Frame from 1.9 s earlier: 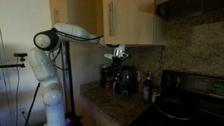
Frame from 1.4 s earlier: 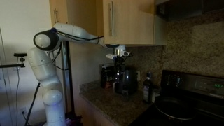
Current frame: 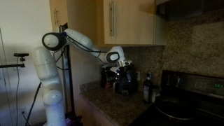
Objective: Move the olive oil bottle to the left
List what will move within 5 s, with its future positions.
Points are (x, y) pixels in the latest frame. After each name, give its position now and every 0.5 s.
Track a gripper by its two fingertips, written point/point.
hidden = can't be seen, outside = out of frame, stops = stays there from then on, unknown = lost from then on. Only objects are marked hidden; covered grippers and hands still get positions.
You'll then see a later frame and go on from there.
dark olive oil bottle: (147, 91) (147, 91) (147, 91) (147, 91) (147, 91) (147, 91) (147, 91) (143, 92) (140, 94) (134, 94) (123, 92)
gripper: (130, 84)/(125, 82) (135, 79)/(130, 77) (143, 75)/(139, 73) (146, 77)/(143, 74) (149, 76)/(146, 73) (151, 79)/(148, 75) (150, 79)/(149, 77) (152, 79)/(152, 79) (149, 80)/(148, 80) (141, 82)/(139, 81) (129, 81)/(128, 80)

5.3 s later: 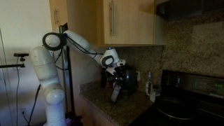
dark olive oil bottle: (116, 91) (111, 88) (105, 86) (101, 83) (99, 78) (99, 78) (99, 79) (98, 80) (96, 79) (96, 81) (98, 79)
gripper: (124, 80)/(123, 79) (116, 76)/(114, 75) (113, 78)/(112, 77) (104, 72)/(102, 72) (100, 68)/(99, 68) (99, 68)/(98, 68) (99, 71)/(98, 71) (98, 69)/(97, 69) (97, 69)/(95, 69) (97, 71)/(96, 71) (99, 70)/(98, 70)

